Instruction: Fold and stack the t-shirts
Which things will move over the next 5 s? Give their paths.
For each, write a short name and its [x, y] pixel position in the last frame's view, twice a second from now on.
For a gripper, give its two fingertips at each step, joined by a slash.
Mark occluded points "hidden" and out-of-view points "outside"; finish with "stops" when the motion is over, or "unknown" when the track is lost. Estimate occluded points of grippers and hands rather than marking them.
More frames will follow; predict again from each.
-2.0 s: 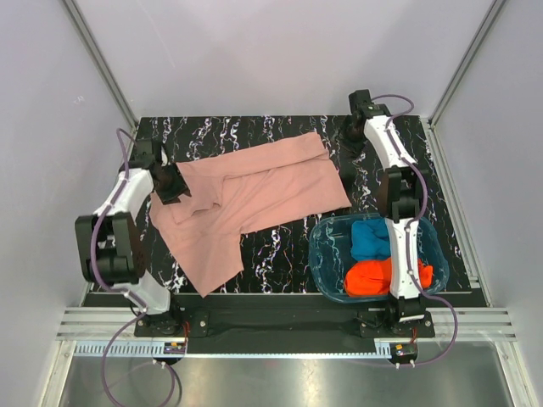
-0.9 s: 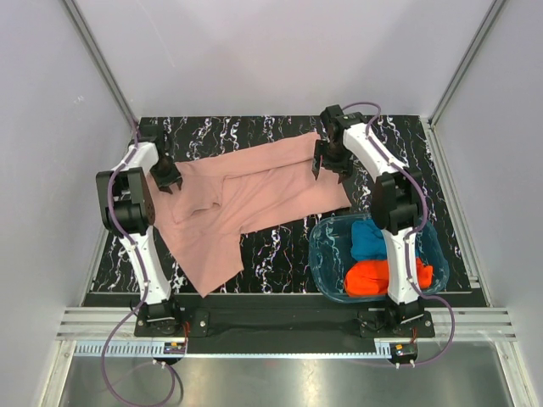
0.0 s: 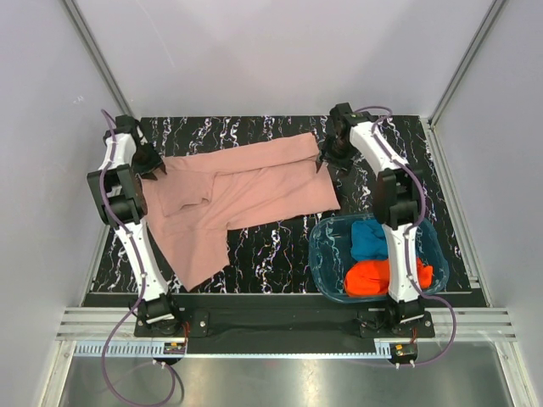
pink t-shirt: [229, 197] [229, 197] [230, 195] [232, 194] [232, 193] [232, 193] [232, 193] [232, 193] [232, 193] [233, 190] [234, 183]
robot's left gripper: [156, 179]/[165, 173] [162, 177]/[172, 168] [187, 211]/[199, 203] [188, 214]/[198, 209] [188, 248]/[198, 243] [185, 257]/[194, 249] [186, 281]/[193, 270] [189, 290]/[195, 278] [195, 286]/[196, 283] [189, 271]/[189, 271] [181, 216]/[181, 216]
robot's right gripper: [319, 172]/[335, 179] [313, 178]/[330, 183] [309, 160]/[326, 164] [332, 167]/[351, 174] [339, 185]/[349, 192] [337, 189]/[342, 193] [339, 191]/[339, 191] [338, 191]/[338, 191] [339, 191]/[339, 191] [342, 193]/[342, 193] [337, 171]/[337, 171]

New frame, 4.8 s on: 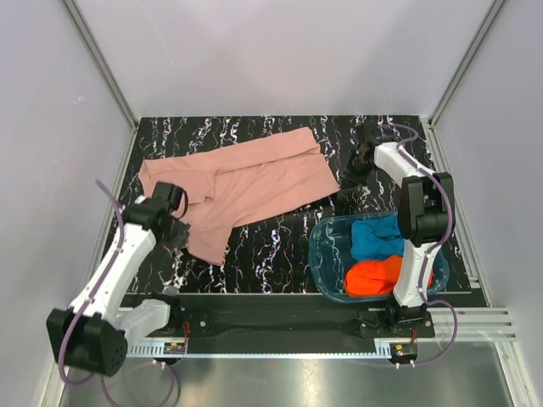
pink t-shirt: [233, 187] [234, 178] [234, 175] [233, 174] stops
robot's left gripper: [184, 242]/[184, 242] [170, 190]/[170, 190] [162, 164]/[162, 164] [155, 157]/[155, 157] [159, 156]/[159, 156] [159, 154]/[159, 154] [160, 153]/[161, 152] [154, 155]/[163, 146] [182, 184]/[191, 177] [177, 190]/[186, 183] [179, 192]/[186, 186]
robot's right gripper: [341, 187]/[341, 187] [334, 163]/[334, 163] [328, 155]/[328, 155] [320, 151]/[320, 151] [320, 144]/[320, 144] [320, 147]/[320, 147] [318, 145]/[319, 145] [325, 140]/[333, 147] [331, 147]/[342, 154] [331, 152]/[342, 159] [331, 152]/[342, 160]

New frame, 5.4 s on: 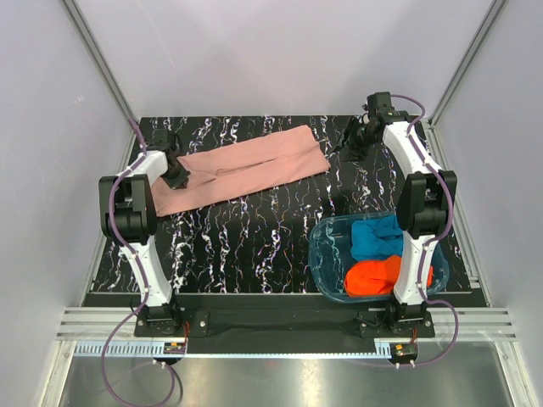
robot's left gripper: [183, 187]/[183, 187] [190, 164]/[190, 164] [203, 153]/[208, 147] [181, 179]/[190, 172] [180, 191]/[189, 184] [185, 188]/[187, 187] [191, 170]/[191, 170] [206, 143]/[213, 138] [172, 185]/[186, 173] [164, 211]/[171, 201] [153, 226]/[159, 216]
robot's right gripper: [331, 153]/[342, 160] [332, 155]/[343, 162] [331, 163]/[342, 169] [331, 165]/[342, 172] [331, 165]/[342, 172] [331, 165]/[342, 172] [331, 165]/[342, 172] [329, 168]/[340, 175] [310, 148]/[328, 154] [293, 157]/[303, 159] [295, 168]/[306, 171]

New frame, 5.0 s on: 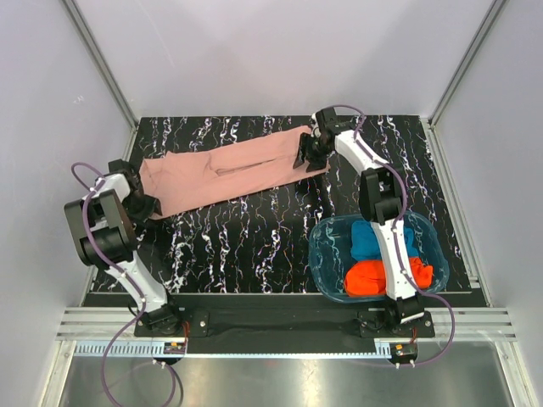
pink t-shirt: [234, 170] [232, 173] [230, 185] [230, 185] [230, 185] [229, 188] [228, 194] [224, 195] stops
robot's left gripper: [153, 226]/[159, 216] [143, 225]/[150, 212] [135, 202]/[143, 191] [156, 176]/[171, 161] [175, 186]/[189, 172] [181, 188]/[194, 173] [178, 176]/[193, 163] [177, 151]/[192, 138] [197, 172]/[216, 162] [199, 180]/[215, 171] [187, 175]/[206, 168]
robot's right gripper: [295, 168]/[306, 171] [292, 178]/[305, 181] [268, 215]/[283, 218] [268, 177]/[291, 175] [281, 192]/[302, 186] [283, 203]/[304, 194] [260, 241]/[282, 229] [244, 231]/[267, 223] [271, 224]/[295, 215] [268, 238]/[290, 228] [246, 247]/[270, 241]

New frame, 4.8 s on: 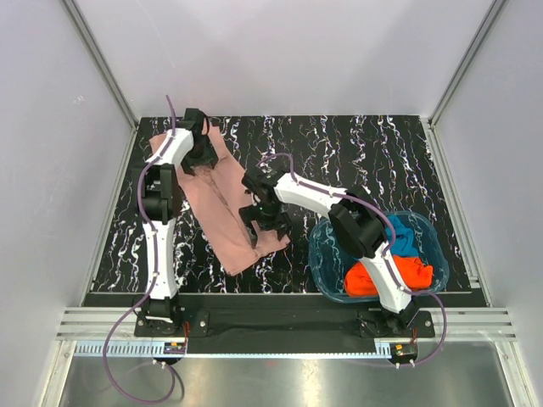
pink t-shirt: [220, 195] [220, 195] [220, 195] [220, 195] [220, 195] [220, 195] [220, 196] [223, 205] [219, 196] [216, 188] [216, 182]
robot's left gripper: [193, 175]/[211, 167] [168, 160]/[189, 150] [207, 261]/[224, 251] [218, 278]/[231, 266] [225, 274]/[232, 267] [226, 274]/[230, 270] [227, 273]/[228, 272] [215, 283]/[215, 283] [209, 273]/[210, 271] [194, 229]/[194, 229] [189, 201]/[189, 201]
robot's right gripper: [255, 247]/[278, 240] [259, 238]/[283, 230] [276, 227]/[293, 223] [280, 237]/[292, 235] [277, 240]/[292, 239] [278, 241]/[289, 242] [283, 245]/[284, 245] [280, 269]/[280, 269] [260, 241]/[260, 241] [250, 201]/[250, 201] [246, 179]/[246, 179]

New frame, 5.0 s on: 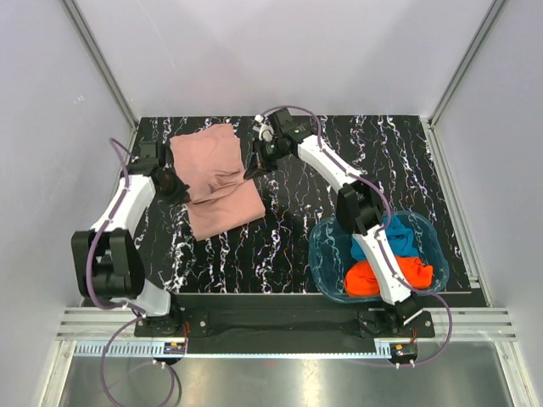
robot's left gripper: [189, 200]/[189, 200] [179, 193]/[185, 188] [175, 181]/[185, 173] [203, 195]/[207, 190] [204, 178]/[207, 174] [199, 198]/[205, 192] [204, 242]/[206, 239] [187, 241]/[199, 225] [191, 257]/[202, 239] [193, 248]/[200, 236] [196, 240]/[198, 237]
robot's right gripper: [246, 179]/[246, 179] [242, 179]/[245, 180] [258, 156]/[266, 162] [243, 186]/[244, 186] [250, 207]/[251, 208] [251, 206]/[253, 207] [263, 225]/[264, 226] [264, 222]/[276, 226] [261, 213]/[275, 217] [257, 213]/[268, 216] [258, 216]/[262, 217]

